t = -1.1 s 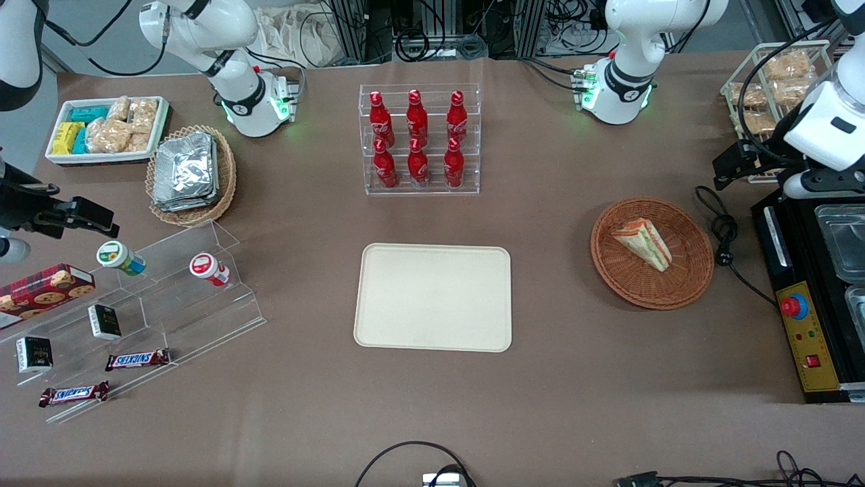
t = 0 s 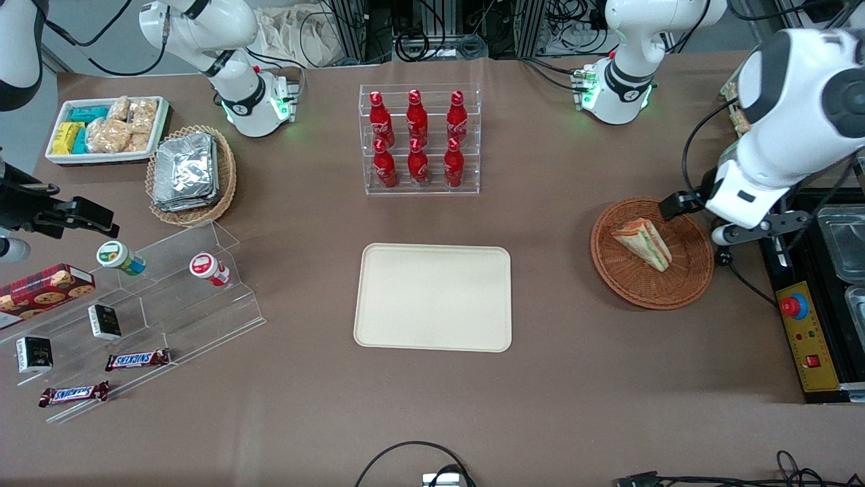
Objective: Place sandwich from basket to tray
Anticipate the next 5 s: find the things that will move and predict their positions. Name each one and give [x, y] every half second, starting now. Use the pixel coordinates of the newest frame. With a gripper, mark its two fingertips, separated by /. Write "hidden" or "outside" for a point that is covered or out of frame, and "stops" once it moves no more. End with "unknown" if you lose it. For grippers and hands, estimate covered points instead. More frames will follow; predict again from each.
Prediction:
wrapped triangular sandwich: [645, 243] [645, 243] [645, 243] [645, 243] [645, 243] [645, 244] [645, 248] [642, 245] [600, 250] [549, 256] [507, 265]
gripper: [667, 216]/[713, 206] [646, 225]/[683, 208] [635, 231]/[665, 212] [633, 236]/[660, 217] [626, 244]/[652, 225] [624, 244]/[643, 230] [633, 242]/[640, 237] [635, 230]/[641, 228] [603, 229]/[610, 229] [548, 228]/[555, 229] [500, 243]/[508, 245]

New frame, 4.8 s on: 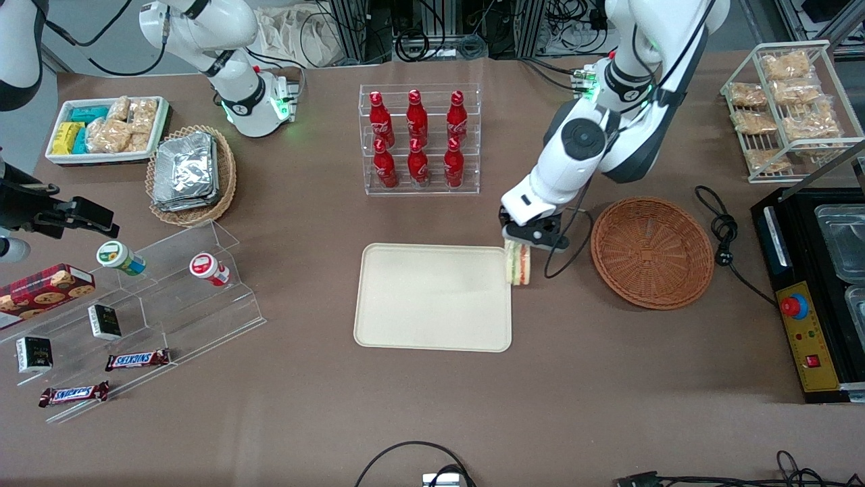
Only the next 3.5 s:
wrapped triangular sandwich: [518, 260] [489, 274] [485, 290] stops
gripper: [513, 238]/[520, 239] [485, 252]/[493, 254] [482, 271]/[490, 273] [475, 270]/[489, 274] [461, 274]/[497, 280] [484, 300]/[525, 295] [572, 314]/[616, 299] [635, 303]/[682, 288]

